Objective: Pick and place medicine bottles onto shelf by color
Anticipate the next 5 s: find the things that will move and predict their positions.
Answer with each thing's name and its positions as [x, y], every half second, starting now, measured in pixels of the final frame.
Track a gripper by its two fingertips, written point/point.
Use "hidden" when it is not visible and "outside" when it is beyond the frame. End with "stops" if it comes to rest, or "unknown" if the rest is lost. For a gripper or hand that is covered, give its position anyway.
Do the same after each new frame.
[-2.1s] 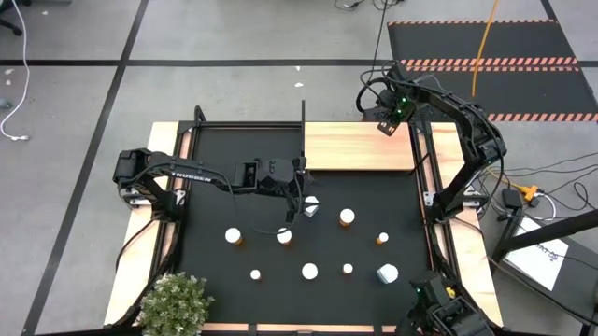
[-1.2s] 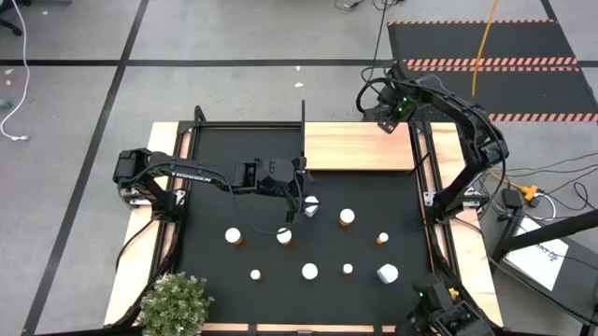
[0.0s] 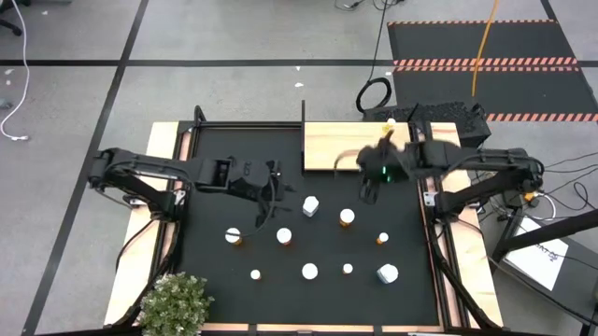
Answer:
left gripper: [297, 191]/[293, 211] [280, 218]/[276, 237] [266, 246]/[261, 266] [263, 253]/[260, 274] [265, 252]/[261, 273] [266, 253]/[263, 273] [268, 254]/[264, 274] [269, 254]/[266, 274] [269, 254]/[266, 274] [273, 246]/[270, 267] [277, 237]/[274, 258]
right gripper: [359, 159]/[360, 179] [373, 215]/[373, 235] [376, 231]/[381, 249] [377, 236]/[383, 254] [377, 236]/[383, 254] [376, 232]/[378, 250] [375, 231]/[377, 249] [375, 235]/[377, 247] [372, 236]/[374, 247] [372, 205]/[376, 216] [374, 166]/[379, 177]

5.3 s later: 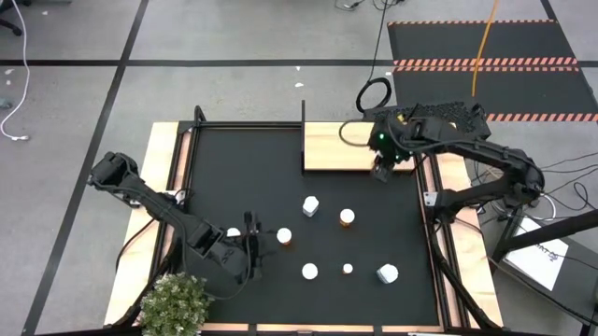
left gripper: [279, 231]/[277, 252] [280, 231]/[278, 252] [280, 231]/[279, 251] [280, 231]/[280, 251] [280, 231]/[280, 251] [280, 231]/[280, 250] [280, 231]/[280, 250] [280, 231]/[280, 250] [283, 227]/[281, 246] [291, 215]/[288, 235] [300, 200]/[297, 222]
right gripper: [376, 143]/[380, 153] [379, 142]/[385, 152] [383, 142]/[390, 150] [387, 141]/[395, 148] [387, 142]/[396, 149] [387, 142]/[396, 150] [386, 142]/[397, 151] [383, 138]/[396, 150] [376, 143]/[379, 156] [362, 168]/[361, 184] [351, 183]/[350, 198]

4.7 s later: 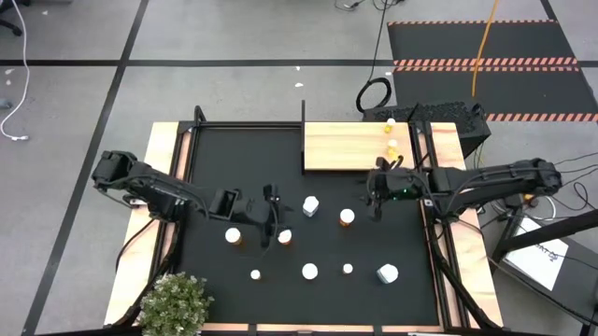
white square medicine bottle: [310, 206] [310, 206] [310, 206] [310, 206] [311, 206] [311, 206] [312, 204] [314, 193] [321, 175] [326, 166] [331, 170]
left gripper: [295, 209]/[292, 229] [302, 193]/[299, 216] [303, 177]/[301, 196] [311, 189]/[308, 209] [315, 196]/[311, 214] [315, 198]/[311, 213] [315, 198]/[311, 211] [317, 187]/[313, 200] [324, 170]/[320, 183] [328, 161]/[324, 175] [330, 164]/[326, 179]
right gripper: [356, 182]/[356, 199] [348, 183]/[347, 198] [346, 181]/[344, 196] [346, 182]/[345, 197] [347, 182]/[346, 197] [347, 182]/[346, 197] [347, 181]/[346, 196] [347, 174]/[343, 190] [342, 169]/[336, 186] [339, 163]/[328, 178] [335, 165]/[326, 178]

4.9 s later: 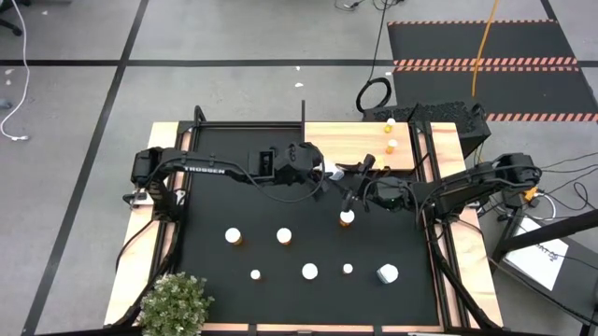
white square medicine bottle: [331, 170] [331, 171] [332, 170] [331, 178] [329, 191] [327, 197] [328, 194] [328, 192] [327, 189] [330, 184] [334, 183]
left gripper: [331, 164]/[326, 178] [328, 161]/[323, 184] [319, 166]/[317, 190] [315, 173]/[314, 196] [316, 180]/[315, 202] [318, 186]/[318, 208] [324, 186]/[324, 205] [328, 185]/[327, 201] [328, 182]/[327, 198] [331, 177]/[329, 192] [334, 176]/[333, 191]
right gripper: [335, 164]/[326, 178] [334, 166]/[326, 177] [334, 165]/[326, 177] [332, 172]/[326, 185] [329, 184]/[327, 199] [328, 189]/[327, 205] [329, 186]/[328, 202] [330, 184]/[329, 201] [335, 180]/[331, 199] [348, 167]/[344, 188] [345, 169]/[345, 190]

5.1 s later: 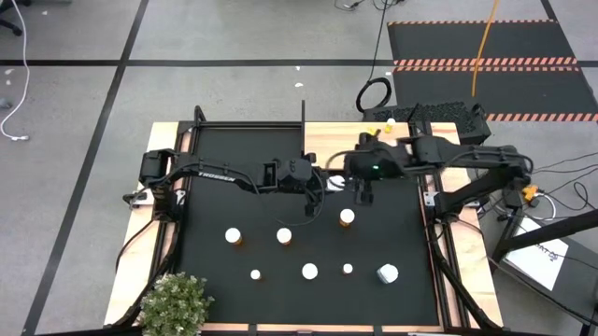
white square medicine bottle: [335, 183] [336, 184] [337, 182] [337, 179] [340, 175] [352, 149] [363, 123] [367, 115] [370, 119] [374, 123] [374, 124]
left gripper: [335, 176]/[334, 191] [336, 177]/[335, 191] [336, 176]/[335, 194] [335, 175]/[334, 197] [333, 175]/[332, 199] [327, 175]/[328, 198] [327, 178]/[327, 200] stops
right gripper: [344, 171]/[345, 191] [336, 175]/[338, 193] [337, 173]/[339, 190] [337, 172]/[340, 187] [340, 168]/[343, 182] [351, 143]/[356, 156] [360, 116]/[367, 129] [364, 109]/[372, 122] [366, 114]/[376, 125] [369, 118]/[379, 129] [368, 118]/[380, 130]

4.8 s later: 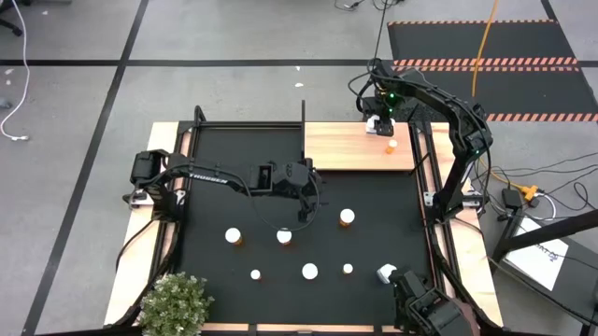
left gripper: [328, 181]/[329, 203] [328, 182]/[329, 204] [328, 182]/[329, 204] [328, 187]/[328, 209] [321, 202]/[319, 223] [316, 209]/[313, 230] [313, 212]/[309, 232] [304, 239]/[298, 259] [306, 243]/[300, 263] [308, 247]/[302, 267] [308, 248]/[303, 268]
right gripper: [369, 119]/[379, 130] [366, 117]/[381, 131] [362, 114]/[376, 131] [358, 130]/[363, 149] [364, 184]/[366, 205] [371, 226]/[374, 247] [377, 258]/[384, 277] [388, 264]/[393, 286] [386, 261]/[389, 281] [384, 257]/[385, 277] [382, 257]/[382, 274]

